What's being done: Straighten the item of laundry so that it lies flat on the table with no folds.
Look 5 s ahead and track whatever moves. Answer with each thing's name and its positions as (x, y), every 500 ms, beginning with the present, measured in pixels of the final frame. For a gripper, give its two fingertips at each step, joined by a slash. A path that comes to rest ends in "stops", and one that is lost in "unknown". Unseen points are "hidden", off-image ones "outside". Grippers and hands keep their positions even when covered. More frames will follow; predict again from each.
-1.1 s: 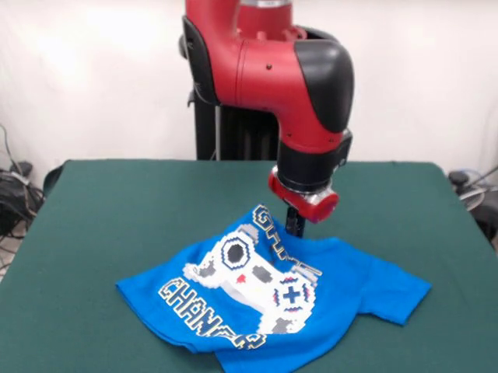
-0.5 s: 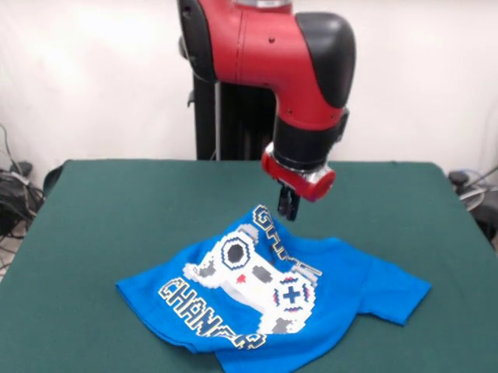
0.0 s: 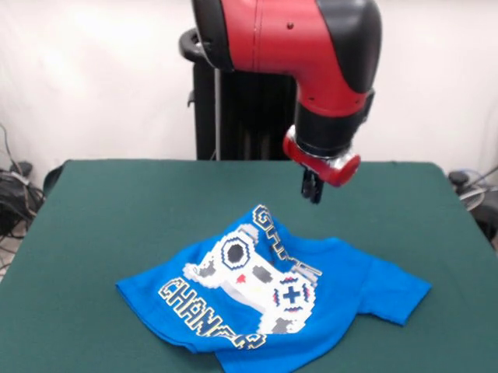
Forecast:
blue printed T-shirt: (269, 291) (269, 291) (269, 291) (269, 291) (269, 291) (269, 290) (268, 290) (268, 303) (268, 331) (269, 333) (269, 323)
gripper: (311, 196)/(311, 196) (314, 268)/(314, 268) (317, 302)/(317, 302) (312, 332)/(312, 332) outside (278, 355)/(278, 355) (272, 350)/(272, 350) outside outside outside (261, 354)/(261, 354)

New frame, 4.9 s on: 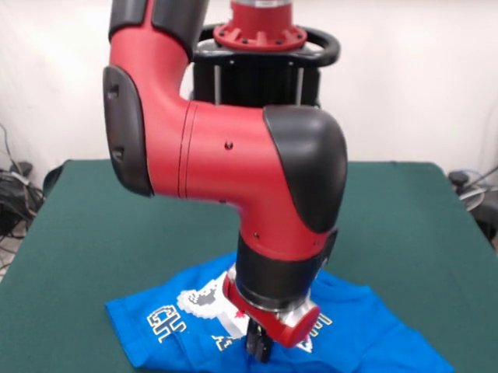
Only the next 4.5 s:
blue printed T-shirt: (269, 323) (270, 324) (270, 324) (272, 331) (273, 338) stops
gripper: (258, 358)/(258, 358) (270, 364)/(270, 364) (276, 366)/(276, 366) outside outside (305, 371)/(305, 371) (264, 322)/(264, 322) (254, 325)/(254, 325) (268, 332)/(268, 332) (263, 329)/(263, 329)

